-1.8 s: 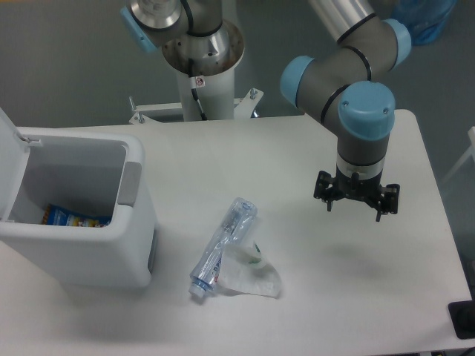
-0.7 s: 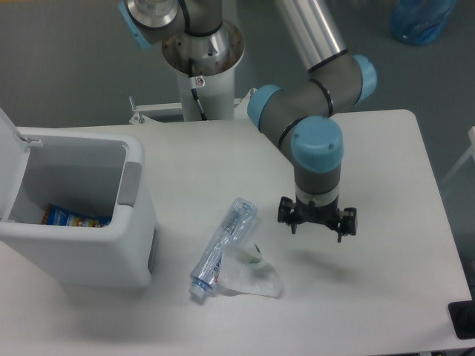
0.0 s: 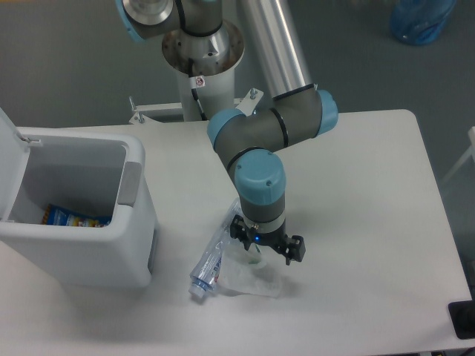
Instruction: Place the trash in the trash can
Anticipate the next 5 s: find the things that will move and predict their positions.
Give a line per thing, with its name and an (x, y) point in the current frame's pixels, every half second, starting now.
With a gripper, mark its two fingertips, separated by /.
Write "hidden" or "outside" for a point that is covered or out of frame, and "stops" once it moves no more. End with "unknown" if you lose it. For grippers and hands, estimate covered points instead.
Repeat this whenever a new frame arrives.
white plastic wrapper: (249, 271) (257, 278) (264, 285) (249, 273) (208, 239) (166, 205) (110, 209) (86, 210) (88, 210) stops
gripper: (285, 261)/(248, 247) (278, 282)/(244, 264) (255, 277)/(255, 277) (259, 276)/(259, 276) (237, 263)/(237, 263) (158, 180)/(158, 180) (73, 154)/(58, 145) (95, 157)/(44, 128) (236, 245)/(185, 227) (248, 286)/(203, 272) (233, 292)/(192, 278)

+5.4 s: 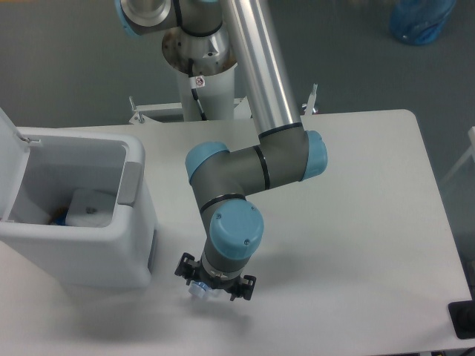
clear plastic bottle: (224, 247) (224, 247) (224, 247) (241, 244) (232, 227) (207, 203) (124, 179) (61, 181) (83, 207) (107, 210) (107, 210)
gripper: (233, 296)/(193, 282) (223, 301)/(185, 287) (203, 293)/(198, 292) (227, 290)/(227, 290) (262, 277)/(262, 277) (219, 238)/(219, 238) (98, 186)/(98, 186) outside (10, 167)/outside (227, 202)/(165, 179) (385, 205)/(332, 201)

